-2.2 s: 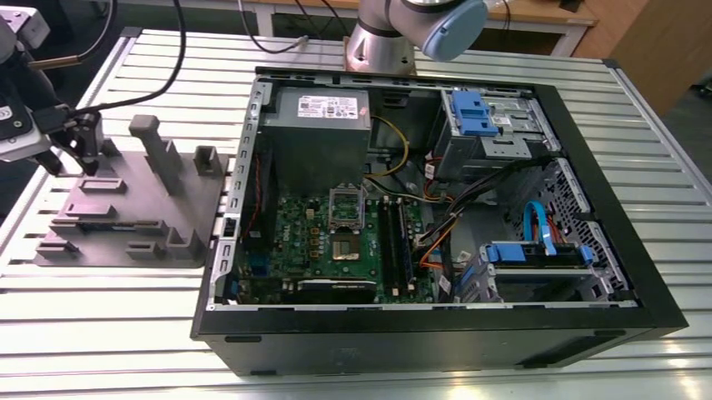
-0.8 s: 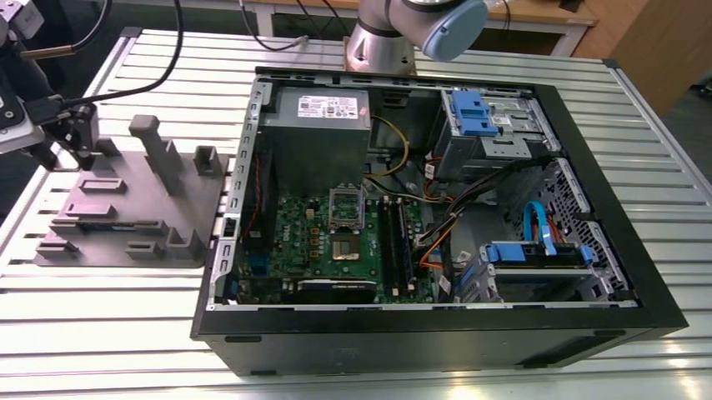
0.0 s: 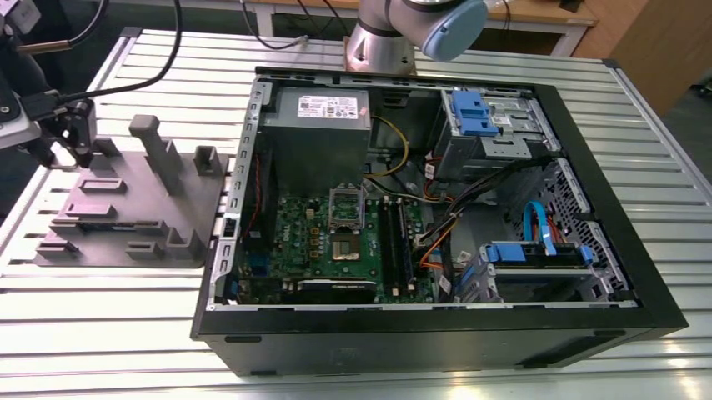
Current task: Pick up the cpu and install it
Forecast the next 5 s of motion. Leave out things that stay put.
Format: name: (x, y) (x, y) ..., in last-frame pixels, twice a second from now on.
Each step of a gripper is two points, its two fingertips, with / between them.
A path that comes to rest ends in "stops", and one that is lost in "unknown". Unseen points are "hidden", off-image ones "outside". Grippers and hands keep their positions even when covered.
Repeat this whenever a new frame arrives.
small square CPU chip: (67, 167) (65, 165) (63, 163) (61, 161) (59, 160) (58, 159) (57, 157) (55, 155) stops
gripper: (92, 169)/(61, 169) (90, 168)/(60, 168) (89, 166)/(58, 166) (87, 163)/(56, 163) (86, 162)/(55, 162) (86, 162)/(54, 162) (84, 160)/(53, 160) (83, 158)/(51, 158) (81, 156)/(49, 156) stops

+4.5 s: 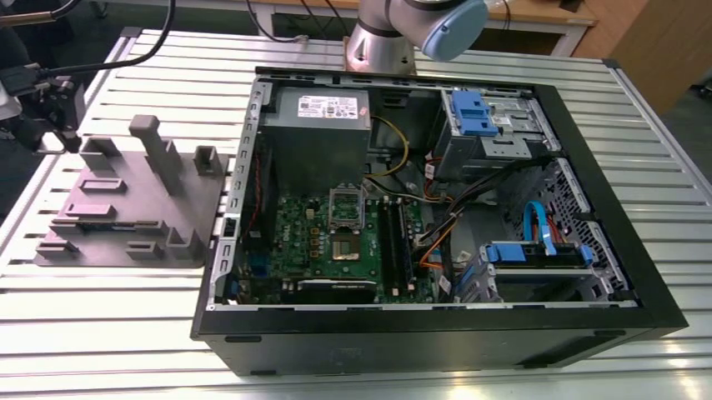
small square CPU chip: (52, 152) (51, 151) (50, 150) (49, 149) (47, 147) (46, 146) (44, 144) (43, 142) (42, 141) stops
gripper: (80, 155)/(48, 155) (79, 154)/(47, 154) (78, 153)/(46, 153) (78, 152)/(45, 152) (77, 150)/(44, 150) (76, 149)/(43, 149) (74, 148)/(42, 148) (73, 146)/(40, 146) (72, 145)/(39, 145) stops

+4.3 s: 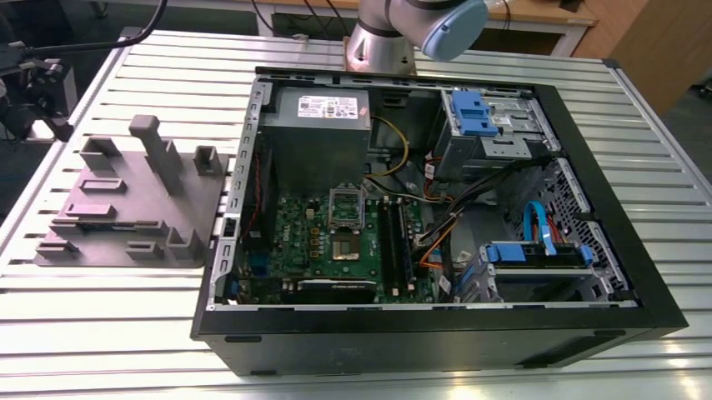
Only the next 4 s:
small square CPU chip: (41, 140) (40, 138) (39, 137) (37, 135) (36, 134) (35, 133) (34, 131) stops
gripper: (71, 144)/(38, 144) (70, 142)/(36, 142) (69, 141)/(35, 141) (68, 139)/(34, 139) (67, 138)/(33, 138) (66, 136)/(31, 136) (64, 135)/(30, 135) stops

